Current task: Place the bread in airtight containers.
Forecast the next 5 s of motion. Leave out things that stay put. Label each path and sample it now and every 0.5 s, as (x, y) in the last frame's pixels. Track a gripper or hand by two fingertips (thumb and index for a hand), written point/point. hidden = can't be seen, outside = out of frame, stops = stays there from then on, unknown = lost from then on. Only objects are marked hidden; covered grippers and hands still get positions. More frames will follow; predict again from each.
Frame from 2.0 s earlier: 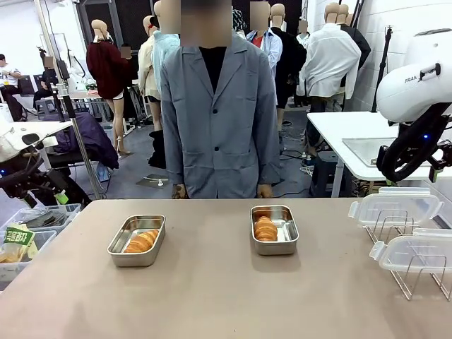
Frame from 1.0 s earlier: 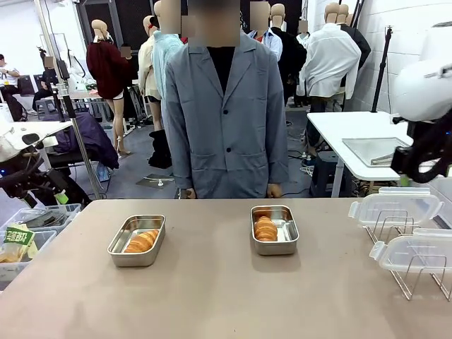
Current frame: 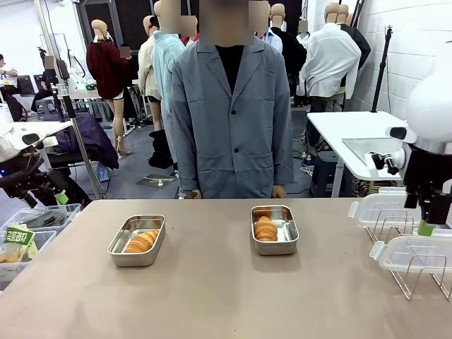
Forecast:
clear plastic lid: (426, 253) (426, 253) (428, 252) (425, 251) (425, 248) (419, 218) (386, 150) (353, 117) (325, 111) (297, 104) (295, 103)
hand on the left: (201, 200)/(196, 206) (201, 200)/(196, 206) (202, 200)/(197, 206) (202, 200)/(197, 206) (201, 200)/(196, 206) (200, 200)/(196, 206) (203, 199)/(198, 205) (214, 180)/(213, 185) (230, 147)/(235, 154) (245, 115)/(258, 123) (253, 107)/(266, 115)
hand on the right: (273, 198)/(278, 204) (274, 198)/(279, 204) (275, 198)/(280, 204) (275, 199)/(280, 204) (275, 199)/(280, 205) (274, 199)/(279, 205) (276, 198)/(281, 204) (286, 181)/(288, 187) (301, 154)/(296, 159) (315, 127)/(305, 131) (318, 121)/(307, 125)
robot's right gripper: (411, 210)/(423, 234) (404, 217)/(415, 243) (407, 226)/(417, 250) (410, 234)/(414, 244) (414, 238)/(415, 241) (421, 212)/(421, 216) (388, 130)/(387, 133) (322, 87)/(322, 91) (280, 101)/(279, 104) (284, 93)/(284, 97) (286, 96)/(286, 99)

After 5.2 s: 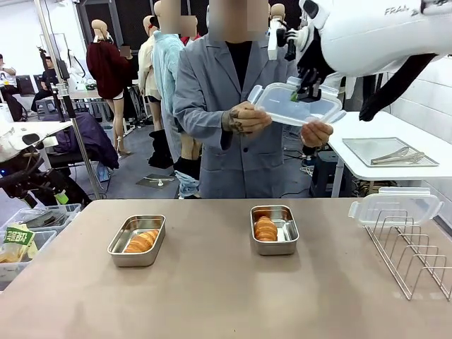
clear plastic lid: (297, 104) (287, 124) (227, 131) (206, 142) (206, 146) (197, 156) (174, 186) (151, 216) (137, 234) stops
hand on the left: (256, 107)/(268, 114) (249, 121)/(262, 133) (196, 117)/(211, 139) (186, 134)/(207, 144) (189, 143)/(208, 149) (183, 153)/(197, 159) (161, 181)/(163, 186) (138, 209)/(128, 214) (124, 226)/(110, 231) (123, 226)/(114, 232) (143, 212)/(136, 221)
hand on the right: (319, 121)/(307, 124) (309, 132)/(299, 137) (253, 109)/(244, 117) (234, 138)/(227, 150) (230, 137)/(224, 150) (217, 153)/(217, 161) (194, 181)/(199, 188) (171, 208)/(181, 216) (157, 225)/(168, 234) (157, 226)/(163, 239) (130, 237)/(131, 259)
robot's right gripper: (298, 95)/(297, 101) (354, 93)/(357, 113) (365, 105)/(369, 130) (362, 100)/(366, 126) stops

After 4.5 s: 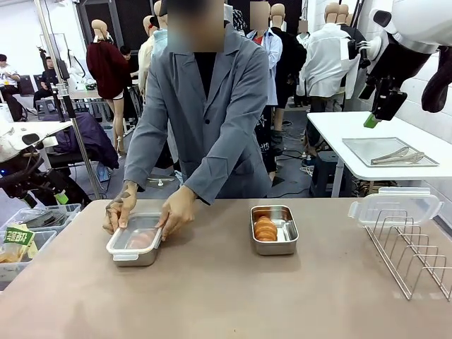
hand on the left: (123, 226)/(114, 232) (143, 212)/(136, 221) (148, 208)/(137, 222) (179, 194)/(173, 198) (181, 198)/(176, 204) (187, 199)/(182, 204) (193, 199)/(188, 205) (198, 199)/(193, 205) (201, 199)/(196, 205) stops
hand on the right: (157, 226)/(163, 239) (130, 237)/(131, 259) (124, 239)/(126, 263) (227, 182)/(232, 187) (264, 197)/(269, 203) (267, 198)/(272, 203) (269, 198)/(274, 204) (272, 199)/(277, 204) (274, 199)/(279, 205) stops
robot's right gripper: (363, 100)/(367, 126) (363, 100)/(367, 126) (363, 100)/(367, 126) (363, 100)/(367, 126) (363, 100)/(367, 126) (363, 100)/(367, 126) (353, 118)/(356, 142) (357, 156)/(362, 176) (366, 185)/(371, 201) (368, 192)/(375, 208) (381, 197)/(388, 213)

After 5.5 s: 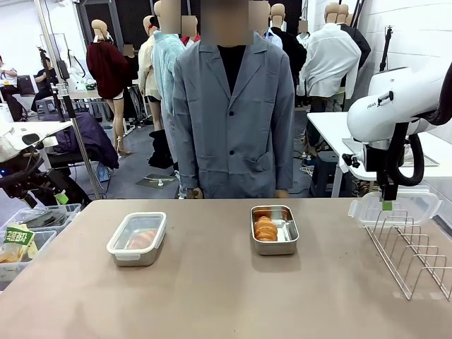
clear plastic lid: (396, 208) (398, 204) (385, 168) (346, 135) (307, 102) (292, 89) (293, 92) (290, 99) (265, 116) (227, 133) (226, 143)
hand on the left: (202, 199)/(197, 205) (202, 199)/(197, 205) (203, 198)/(198, 205) (223, 158)/(229, 164) (243, 117)/(260, 123) (254, 92)/(271, 97) (257, 95)/(273, 100) (257, 103)/(271, 112) (244, 123)/(252, 144) (212, 130)/(223, 137) (209, 142)/(220, 149)
hand on the right: (275, 200)/(280, 206) (275, 200)/(280, 206) (276, 200)/(281, 206) (291, 157)/(290, 163) (305, 115)/(299, 120) (310, 98)/(300, 104) (310, 100)/(301, 105) (308, 103)/(298, 108) (288, 110)/(280, 119) (254, 133)/(251, 144) (244, 135)/(239, 147)
robot's right gripper: (384, 202)/(387, 211) (385, 200)/(386, 201) (375, 166)/(376, 167) (357, 100)/(357, 102) (297, 80)/(297, 82) (289, 84)/(289, 86) (289, 87)/(289, 89) (308, 88)/(311, 96) (349, 111)/(367, 126) (361, 133)/(381, 147) (363, 134)/(383, 149)

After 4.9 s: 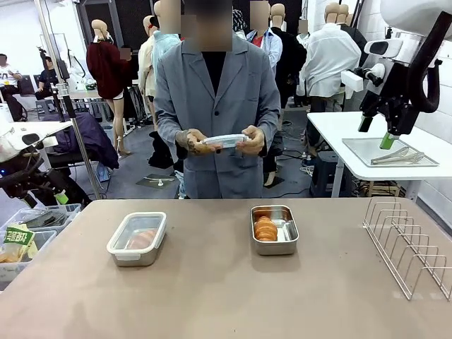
clear plastic lid: (225, 141) (232, 155) (269, 202) (274, 221) stops
hand on the left: (207, 138)/(220, 145) (218, 156)/(221, 162) (251, 202)/(235, 210) (257, 219)/(242, 225) (256, 220)/(242, 231) (255, 221)/(248, 232) (249, 209)/(242, 223) (242, 196)/(235, 214) (236, 184)/(229, 204) (179, 195)/(174, 199) (182, 198)/(177, 203)
hand on the right: (243, 131)/(237, 144) (246, 149)/(246, 157) (282, 197)/(299, 199) (289, 217)/(306, 220) (290, 218)/(306, 222) (291, 218)/(299, 225) (284, 209)/(294, 214) (276, 200)/(290, 203) (269, 191)/(285, 193) (262, 196)/(268, 203) (264, 198)/(270, 203)

